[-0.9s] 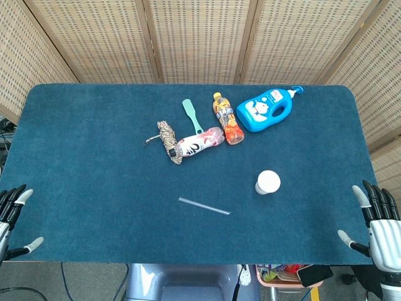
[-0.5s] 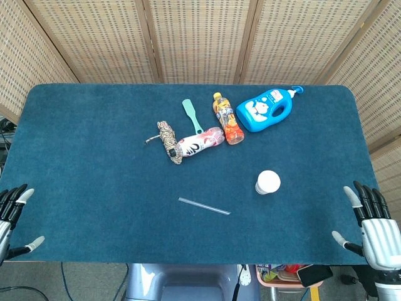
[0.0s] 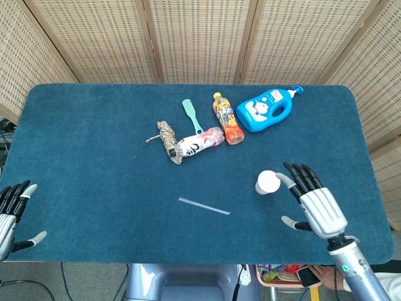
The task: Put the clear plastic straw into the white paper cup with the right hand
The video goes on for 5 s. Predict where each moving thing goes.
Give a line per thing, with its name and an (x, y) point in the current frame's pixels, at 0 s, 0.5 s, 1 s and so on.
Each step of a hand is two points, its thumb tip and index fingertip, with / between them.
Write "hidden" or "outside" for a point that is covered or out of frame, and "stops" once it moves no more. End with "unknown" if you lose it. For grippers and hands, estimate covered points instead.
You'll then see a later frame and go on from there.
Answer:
clear plastic straw: (204, 206) (204, 206) (204, 206) (204, 206) (203, 209) (203, 213) stops
left robot hand: (46, 232)/(36, 185) (43, 227)/(33, 179) (43, 225)/(32, 178) (44, 224)/(33, 177) (44, 224)/(34, 177) stops
right robot hand: (282, 218)/(276, 174) (242, 209)/(230, 172) (217, 209)/(208, 186) (206, 209)/(198, 195) (204, 213)/(196, 203) (203, 220)/(194, 211) (200, 229)/(189, 214) (199, 220)/(193, 210) (200, 219)/(195, 212) (199, 219)/(195, 214) (197, 221)/(193, 216)

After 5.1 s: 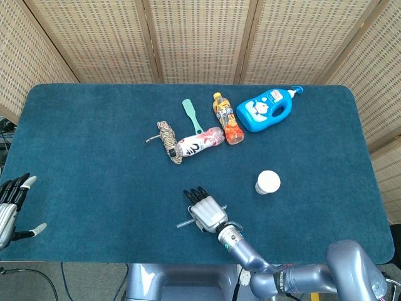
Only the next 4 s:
clear plastic straw: (202, 216) (191, 201) (229, 172) (260, 167) (258, 170) (256, 172) (260, 179) stops
right robot hand: (197, 221)/(193, 216) (185, 206)/(182, 201) (222, 171)/(221, 165) (259, 167)/(258, 161) (258, 171)/(256, 166) (257, 173)/(255, 168) (251, 183)/(252, 164) (258, 186)/(266, 144) (300, 215)/(304, 172)

